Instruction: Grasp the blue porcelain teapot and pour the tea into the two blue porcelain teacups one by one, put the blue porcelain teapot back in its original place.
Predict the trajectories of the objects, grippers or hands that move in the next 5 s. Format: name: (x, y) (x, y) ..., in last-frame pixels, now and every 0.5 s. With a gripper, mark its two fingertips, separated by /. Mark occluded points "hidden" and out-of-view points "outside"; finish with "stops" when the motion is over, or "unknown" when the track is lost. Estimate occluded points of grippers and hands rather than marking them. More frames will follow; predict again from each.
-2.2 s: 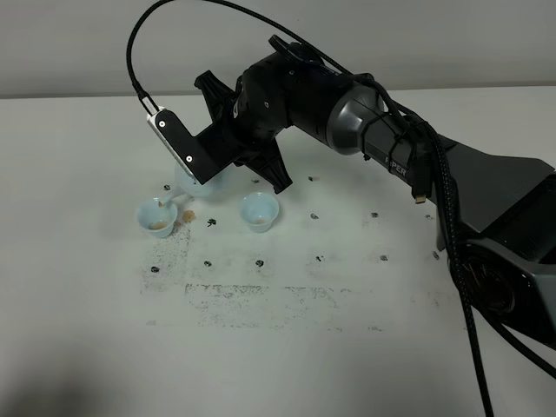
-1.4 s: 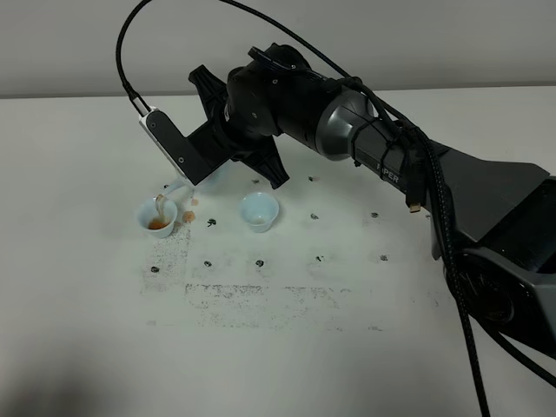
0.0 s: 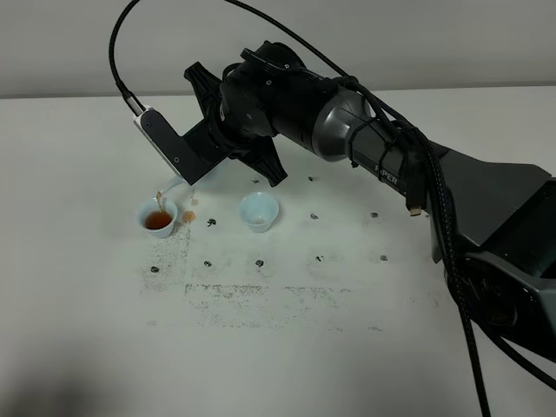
pale blue porcelain teapot: (197, 164) (197, 162) (197, 162) (201, 165) (194, 166) (193, 144) (193, 127) (196, 126) (200, 150) (201, 165) (202, 166)
black robot gripper: (222, 148)/(218, 140) (222, 146)/(218, 138) (222, 146)/(218, 138) (225, 148)/(221, 141) (222, 156)/(220, 149) (222, 142)/(221, 133) (222, 131)/(223, 123) (222, 136)/(225, 128) (223, 160)/(227, 151) (222, 174)/(226, 165) (223, 173)/(228, 164)

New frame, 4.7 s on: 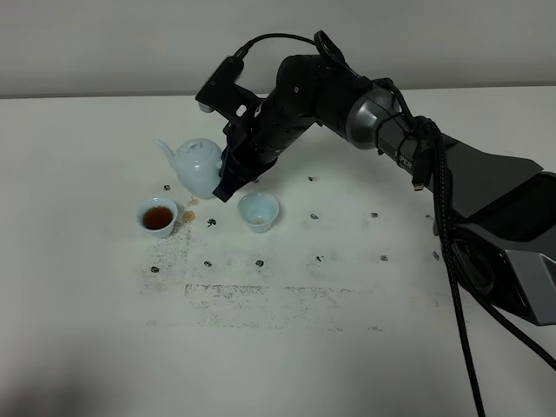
pale blue porcelain teapot: (200, 168) (205, 163) (240, 125) (295, 152) (315, 160) (315, 161) (315, 163) (315, 166) (313, 172) stops
black robot gripper: (221, 175)/(225, 167) (227, 170)/(231, 161) (269, 131)/(272, 122) (328, 152)/(330, 142) (347, 156)/(348, 147) (347, 156)/(348, 147) (347, 157)/(348, 147) (347, 159)/(348, 150) (344, 163)/(344, 154) (339, 165)/(338, 155) (336, 162)/(334, 153)

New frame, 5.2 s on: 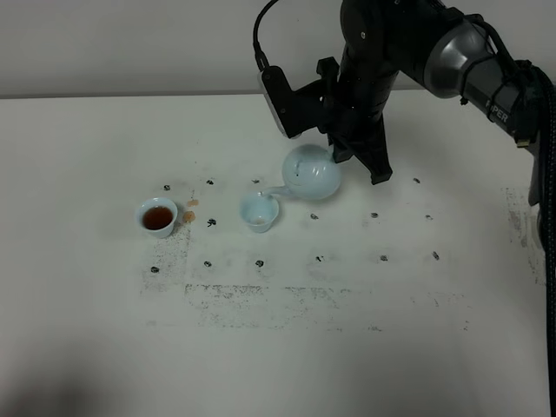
pale blue porcelain teapot: (309, 173) (308, 171) (307, 170) (306, 169) (305, 167) (303, 166) (305, 168) (308, 167) (305, 167) (300, 169) (299, 158)
black robot gripper: (335, 161)/(333, 152) (332, 158)/(330, 149) (330, 155)/(327, 147) (327, 152)/(324, 144) (324, 151)/(321, 143) (321, 151)/(318, 143) (323, 152)/(320, 144) (326, 151)/(323, 143) (323, 152)/(321, 145) (319, 155)/(317, 147) (321, 147)/(319, 139)

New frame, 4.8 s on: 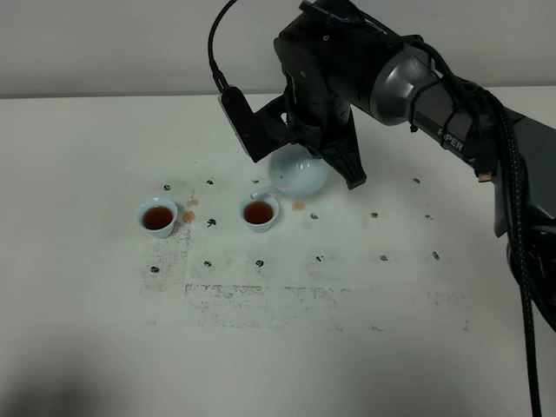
pale blue porcelain teapot: (296, 169) (304, 134) (310, 112) (315, 131) (320, 151) (317, 142) (309, 131) (297, 132) (298, 140) (308, 143) (312, 148)
black robot gripper: (316, 156)/(314, 149) (331, 127)/(330, 118) (343, 110)/(344, 100) (346, 129)/(347, 120) (349, 148)/(350, 139) (347, 141)/(348, 131) (340, 130)/(341, 121) (327, 133)/(329, 124) (327, 143)/(328, 134) (334, 147)/(337, 137) (338, 152)/(341, 142)

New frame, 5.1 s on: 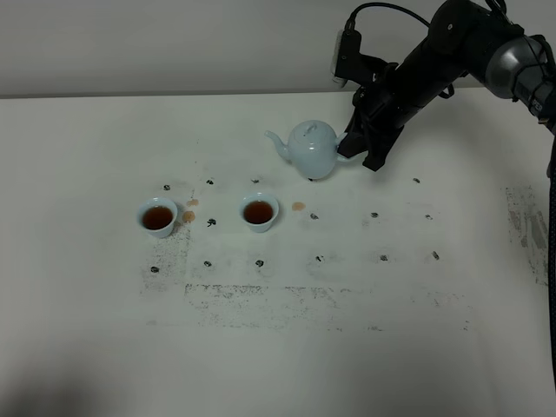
pale blue porcelain teapot: (313, 149) (308, 156) (308, 158) stops
black robot gripper: (339, 153)/(341, 143) (334, 160)/(337, 150) (332, 163)/(334, 153) (332, 163)/(334, 154) (333, 164)/(336, 153) (333, 165)/(338, 151) (331, 159)/(338, 144) (330, 152)/(339, 136) (334, 125)/(344, 107) (393, 102)/(425, 90) (451, 103)/(497, 96)

